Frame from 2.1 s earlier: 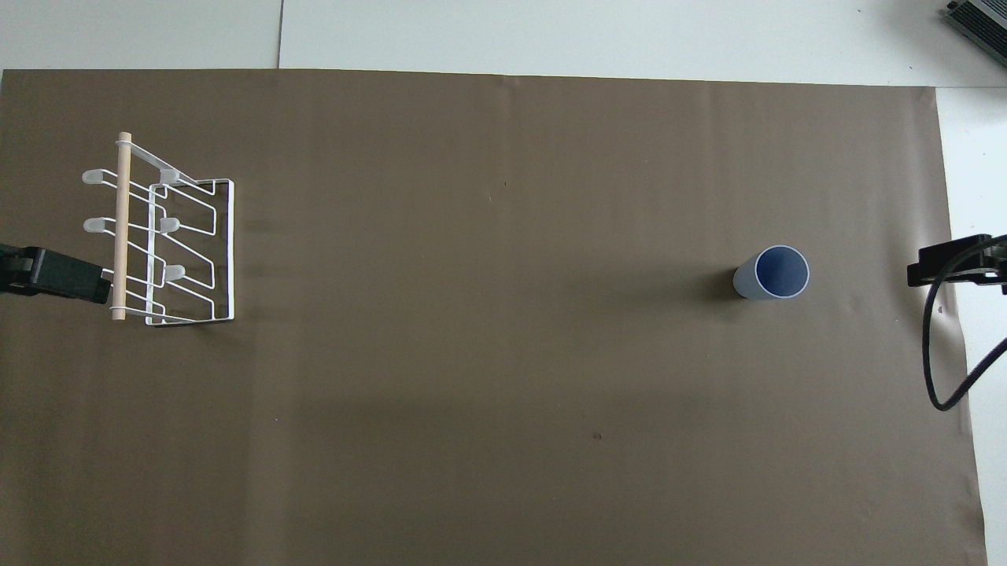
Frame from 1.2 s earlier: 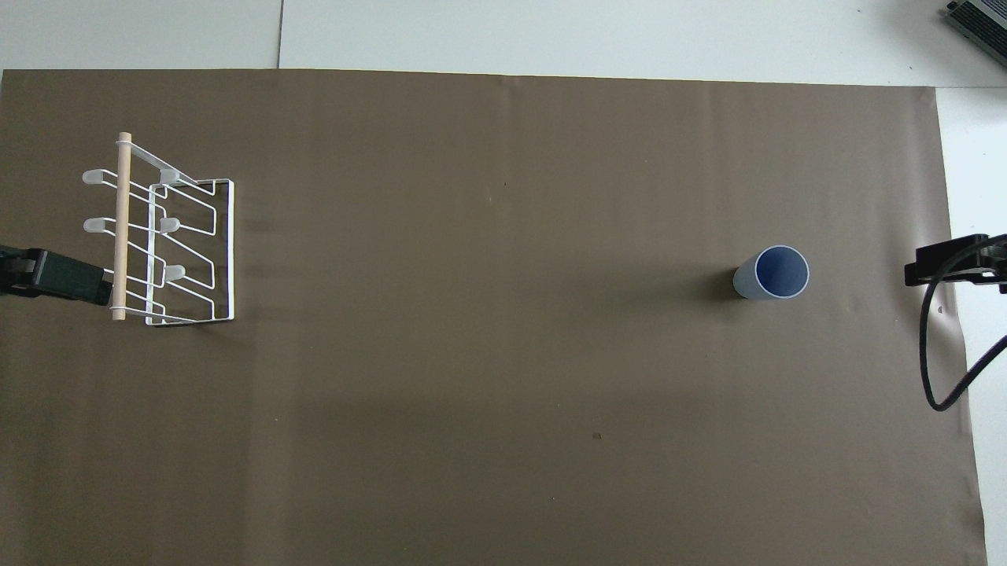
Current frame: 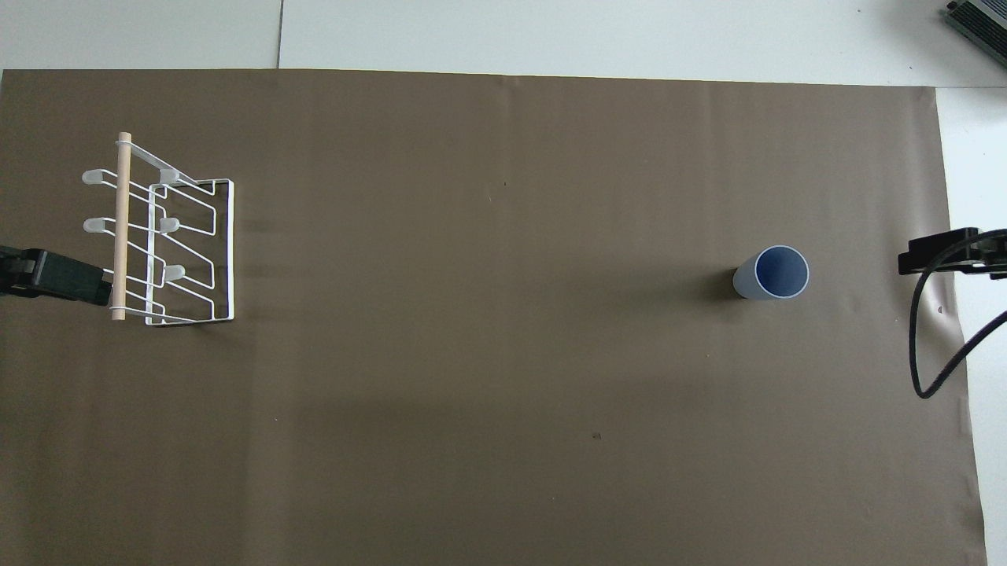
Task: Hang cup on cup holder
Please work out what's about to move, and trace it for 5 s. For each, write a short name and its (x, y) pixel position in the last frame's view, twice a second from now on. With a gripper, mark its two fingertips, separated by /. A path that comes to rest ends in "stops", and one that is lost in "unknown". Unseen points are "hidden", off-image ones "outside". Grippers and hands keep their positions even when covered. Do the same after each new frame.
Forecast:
light blue cup: (771, 274) (771, 274) (771, 274) (771, 274) (771, 274) (771, 274) (774, 267) (774, 253) (743, 207) (697, 180) (652, 177)
robot's right gripper: (993, 270)/(906, 265) (921, 257)/(849, 256) (861, 251)/(798, 252) (841, 258)/(781, 259) (835, 262)/(776, 263) (825, 264)/(778, 266) (799, 265)/(795, 266) (804, 254)/(801, 254) (774, 207)/(771, 207) (728, 183)/(726, 182) (679, 185)/(679, 185)

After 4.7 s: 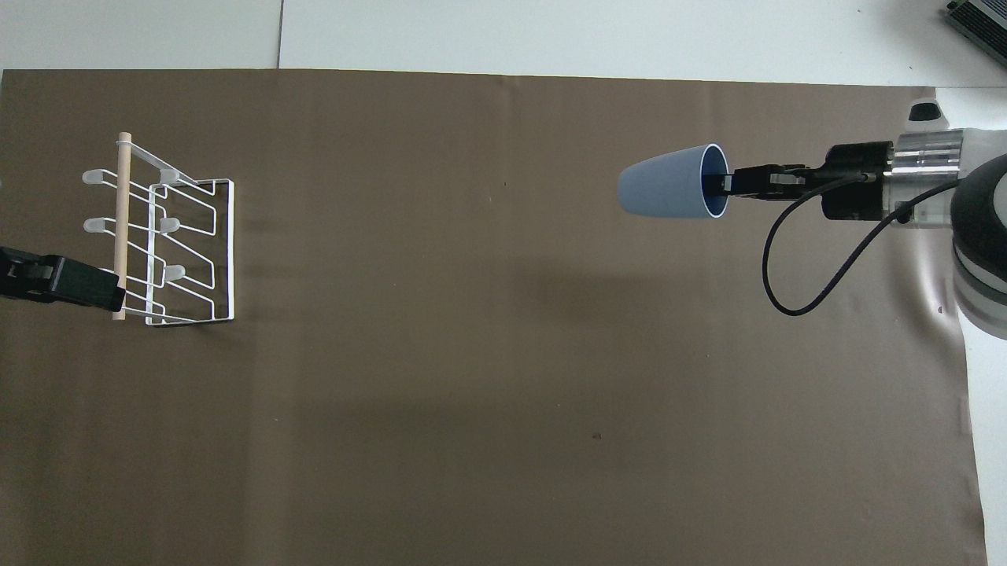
light blue cup: (673, 182) (642, 175) (616, 181) (545, 184) (494, 196) (458, 220) (452, 224) stops
robot's left gripper: (110, 298)/(15, 288) (106, 308)/(10, 297) (135, 295)/(41, 308) (212, 254)/(135, 300) (307, 202)/(255, 284) (364, 154)/(338, 252) (385, 142)/(383, 241) (408, 163)/(409, 251) (417, 176)/(416, 263) (429, 188)/(427, 265) (428, 191)/(428, 260)
robot's right gripper: (706, 185)/(704, 185) (671, 185)/(670, 184) (626, 198)/(627, 196) (570, 208)/(571, 205) (489, 232)/(489, 230) (485, 237)/(485, 235) (481, 240)/(481, 238) stops

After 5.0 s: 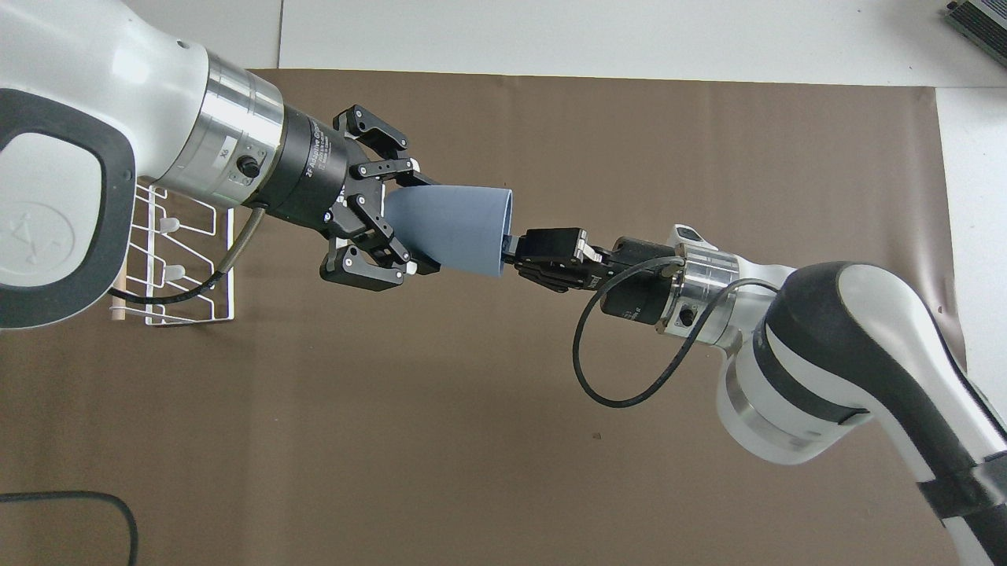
light blue cup: (448, 228) (448, 228) (451, 230) (456, 236) (455, 236) (449, 236) (424, 241) (382, 245) (273, 221) (196, 181) (167, 167)
robot's left gripper: (428, 191)/(428, 260) (428, 191)/(428, 261) (432, 195)/(431, 266) (432, 196)/(431, 268) (430, 195)/(429, 267) (424, 196)/(424, 267) (390, 206)/(388, 273) (341, 209)/(334, 273) (238, 188)/(221, 249) (154, 128)/(141, 187) (130, 124)/(107, 177)
robot's right gripper: (477, 244)/(477, 242) (477, 243)/(477, 242) (479, 244)/(478, 237) (483, 249)/(481, 232) (496, 255)/(495, 226) (537, 258)/(524, 238) (644, 265)/(617, 251) (741, 268)/(688, 268) (825, 258)/(754, 268) (939, 273)/(855, 266) outside/(950, 270)

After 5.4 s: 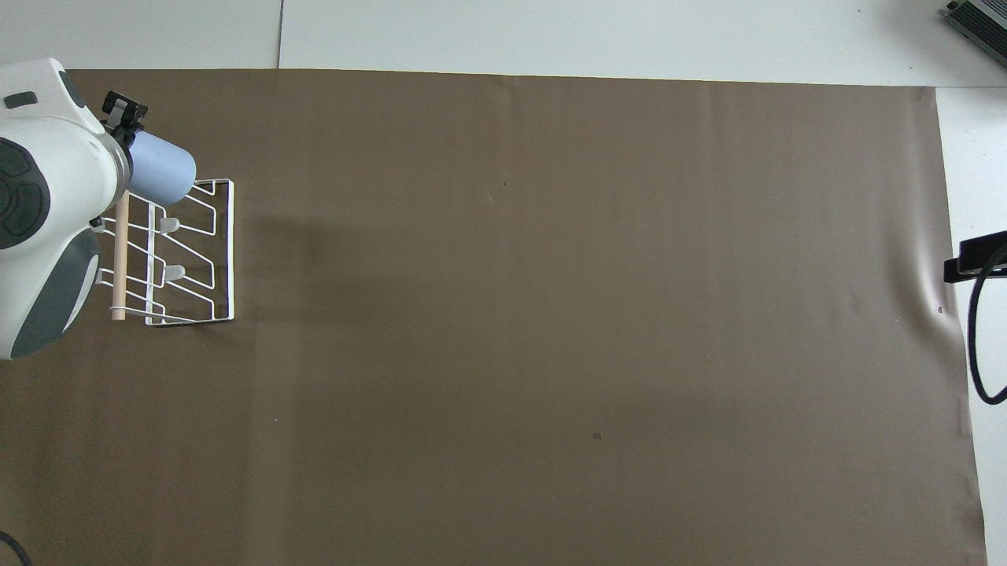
light blue cup: (154, 167) (159, 165) (161, 165) (167, 173) (173, 181) (178, 185) (186, 186) (195, 187) stops
robot's left gripper: (129, 129)/(102, 180) (133, 126)/(107, 175) (136, 127)/(108, 175) (144, 136)/(115, 181) (151, 144)/(122, 188) (157, 149)/(127, 192) (157, 149)/(127, 192) (159, 145)/(124, 196) (159, 143)/(121, 197) (145, 147)/(103, 202) (135, 154)/(94, 217)
robot's right gripper: outside/(953, 272) outside/(926, 283) outside/(924, 264) (979, 279)/(890, 270) (978, 278)/(889, 276) stops

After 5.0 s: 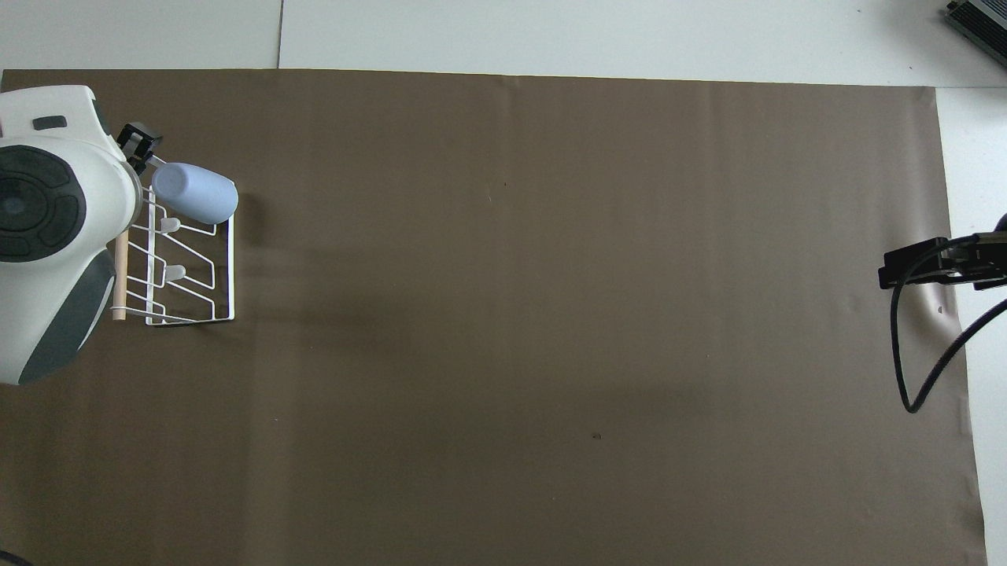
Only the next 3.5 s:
robot's left gripper: (135, 155)/(94, 217) (145, 180)/(68, 224) (158, 212)/(67, 236) (129, 239)/(35, 250) (112, 266)/(21, 265) (117, 273)/(26, 266) (124, 286)/(34, 278) (119, 286)/(29, 278)

